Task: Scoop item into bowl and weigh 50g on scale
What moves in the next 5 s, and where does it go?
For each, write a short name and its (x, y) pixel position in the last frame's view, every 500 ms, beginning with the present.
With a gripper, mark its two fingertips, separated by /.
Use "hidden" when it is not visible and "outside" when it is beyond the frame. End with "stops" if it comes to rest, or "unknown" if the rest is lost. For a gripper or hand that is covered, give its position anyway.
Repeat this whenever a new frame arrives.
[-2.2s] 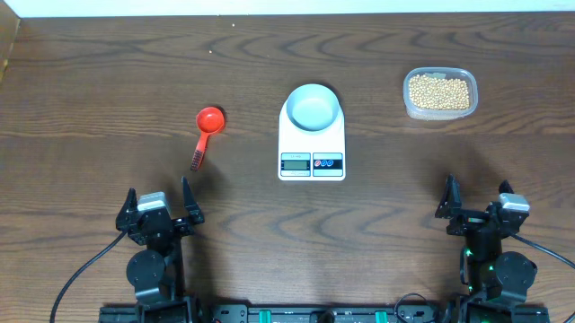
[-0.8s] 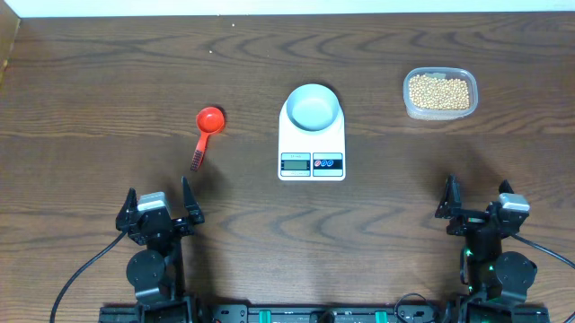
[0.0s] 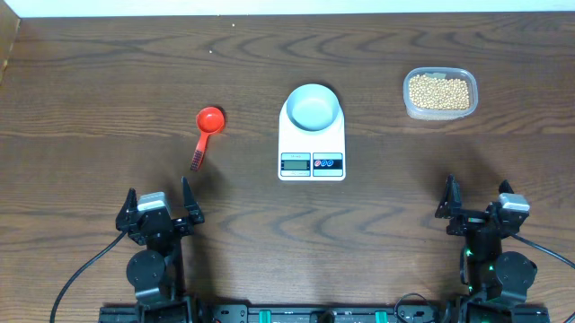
robot's left gripper: (135, 189)/(183, 181) (135, 189)/(183, 181) (135, 189)/(183, 181) (135, 189)/(183, 181) (135, 189)/(183, 180) (143, 180)/(192, 175) (160, 133)/(205, 135) (173, 124)/(212, 122) (170, 110)/(208, 109) (158, 109)/(195, 106) (179, 111)/(205, 110)

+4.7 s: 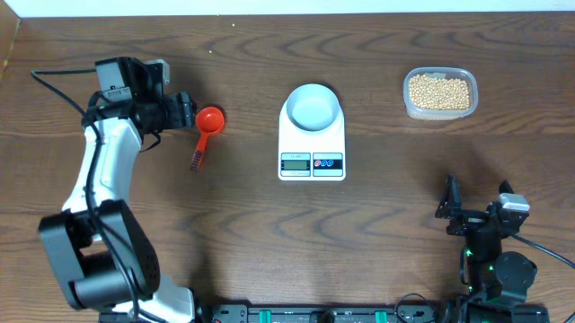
red measuring scoop: (207, 133) (206, 131) (206, 129) (206, 127) (202, 105) (212, 107) (218, 107) (219, 102) (217, 92) (251, 98) (259, 100)
robot's left gripper: (164, 108)/(194, 106) (185, 116)/(208, 115) (191, 121)/(203, 120) (195, 115)/(197, 115) (184, 89)/(185, 88) (203, 98)/(204, 98) (204, 99)/(206, 99) (204, 99)/(205, 98) (206, 100)/(206, 98) (241, 108)/(241, 107) (248, 110)/(248, 108)
robot's right gripper: (451, 177)/(501, 183) (451, 177)/(501, 183) (451, 177)/(501, 183) (451, 177)/(501, 183) (451, 177)/(501, 183) (455, 177)/(505, 184) (436, 180)/(481, 179) (424, 150)/(464, 138) (368, 104)/(389, 91) (298, 105)/(312, 91) (281, 110)/(295, 107)

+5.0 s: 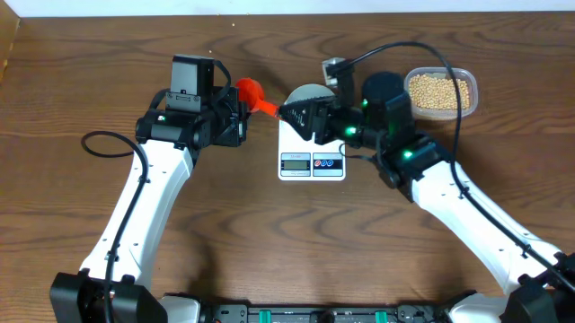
red measuring scoop: (259, 100) (264, 101) (265, 101) (265, 101) (277, 96) (343, 84) (393, 92) (396, 100) stops
robot's left gripper: (248, 110)/(248, 108) (255, 111)/(255, 110) (255, 111)/(255, 110) (255, 111)/(255, 109) (255, 118)/(256, 101) (253, 112)/(261, 88) (244, 117)/(270, 94) stops
robot's right gripper: (281, 110)/(295, 107) (283, 108)/(292, 107) (281, 113)/(287, 113) (284, 114)/(285, 113) (290, 110)/(290, 110) (359, 95)/(359, 95) (413, 108)/(413, 108) (416, 117)/(416, 117) (421, 126)/(421, 126) stops

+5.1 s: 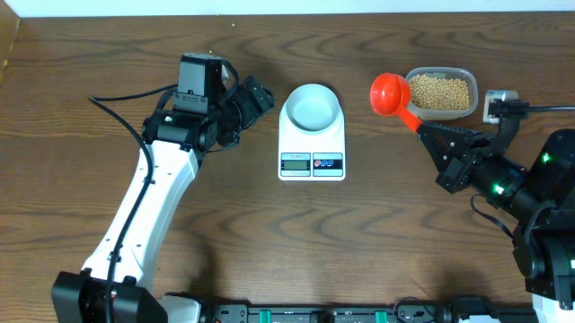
red measuring scoop: (399, 104) (405, 99) (416, 87) (414, 93) (411, 98) (409, 101) (408, 103) (405, 104) (401, 103) (405, 95) (406, 99)
robot's left gripper: (242, 118)/(272, 94) (242, 118)/(272, 94) (242, 118)/(272, 94) (242, 118)/(272, 94) (242, 118)/(272, 94) (242, 118)/(272, 94) (242, 118)/(272, 94) (242, 118)/(272, 94) (241, 118)/(273, 93) (233, 127)/(267, 105) (260, 141)/(261, 141)
robot's right gripper: (421, 128)/(421, 128) (427, 122)/(427, 122) (436, 113)/(436, 113) (434, 116)/(434, 116) (429, 120)/(429, 120) (429, 121)/(429, 121) (427, 122)/(427, 122) (424, 122)/(424, 122) (416, 113)/(416, 113) (420, 112)/(420, 112) (421, 118)/(421, 118)

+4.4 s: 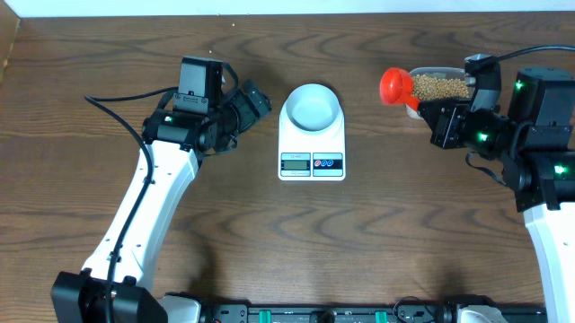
red measuring scoop: (405, 94) (406, 98) (406, 103) (407, 107) stops
robot's left gripper: (234, 124)/(267, 100) (253, 134)/(254, 134) (291, 163)/(293, 163) (313, 164)/(315, 164) (319, 162)/(320, 162) (315, 156)/(316, 156) (315, 158)/(316, 158) stops

